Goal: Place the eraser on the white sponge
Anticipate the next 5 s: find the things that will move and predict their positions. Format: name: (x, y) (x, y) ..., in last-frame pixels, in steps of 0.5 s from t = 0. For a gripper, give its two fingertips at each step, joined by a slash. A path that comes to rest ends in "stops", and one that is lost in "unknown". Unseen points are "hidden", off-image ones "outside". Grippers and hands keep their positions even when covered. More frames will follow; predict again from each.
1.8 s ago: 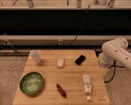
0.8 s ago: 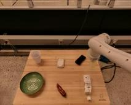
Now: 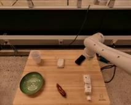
robot's right gripper: (88, 68)/(83, 56) (87, 67)/(81, 55) (86, 67)/(80, 56) (86, 66)/(80, 56) (86, 66)/(79, 56) (85, 66)/(79, 57) (84, 68)/(78, 58) (84, 68)/(78, 59) (83, 68)/(77, 59) (83, 69)/(77, 60) (81, 67)/(78, 62)

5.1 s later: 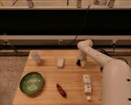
black eraser: (81, 61) (82, 61) (83, 60) (83, 59) (77, 58) (72, 59) (68, 59) (66, 59) (65, 59) stops
robot's right gripper: (81, 67)/(78, 63) (80, 65)/(79, 64) (81, 64)/(80, 63) (81, 62)/(80, 61) (74, 62)/(74, 62) (70, 63)/(69, 63) (66, 63)/(66, 63) (65, 63)/(64, 63) (64, 63)/(63, 63) (65, 64)/(61, 61) (68, 66)/(59, 59)

